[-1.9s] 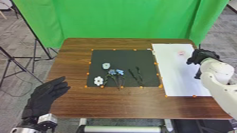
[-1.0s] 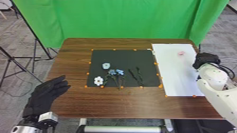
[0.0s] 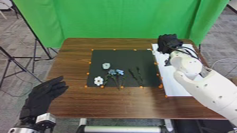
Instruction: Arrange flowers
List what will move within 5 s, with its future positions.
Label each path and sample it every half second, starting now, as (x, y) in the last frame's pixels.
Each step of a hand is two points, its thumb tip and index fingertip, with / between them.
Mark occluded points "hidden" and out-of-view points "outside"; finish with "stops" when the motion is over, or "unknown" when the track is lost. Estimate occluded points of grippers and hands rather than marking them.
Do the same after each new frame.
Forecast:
left hand: (50, 84)/(63, 77) (51, 82)/(63, 75) (51, 80)/(64, 73) (51, 78)/(64, 71) (51, 79)/(64, 72) (51, 80)/(64, 73) (50, 83)/(63, 76) (52, 84)/(64, 76) stops
right hand: (162, 52)/(158, 50) (152, 56)/(149, 55) (142, 61)/(139, 59) (134, 64)/(130, 63) (134, 65)/(129, 64) (134, 65)/(128, 65) (138, 62)/(129, 62) (167, 46)/(159, 46) (184, 52)/(177, 52) (183, 57)/(176, 59) (183, 59)/(179, 60)

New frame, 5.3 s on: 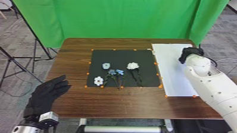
left hand: (53, 83)/(65, 76) (54, 84)/(67, 77) (54, 84)/(67, 77) (54, 85)/(66, 78) (54, 85)/(66, 77) (54, 84)/(67, 77) (55, 84)/(68, 77) (55, 85)/(68, 77) (54, 85)/(67, 78) (49, 83)/(61, 76) (48, 82)/(60, 74)
right hand: (184, 60)/(181, 61) (184, 60)/(181, 59) (180, 59)/(177, 58) (170, 58)/(166, 57) (155, 65)/(152, 64) (147, 72)/(143, 71) (145, 75)/(141, 73) (145, 75)/(141, 73) (154, 69)/(146, 63) (184, 64)/(172, 59) (179, 72)/(167, 67)

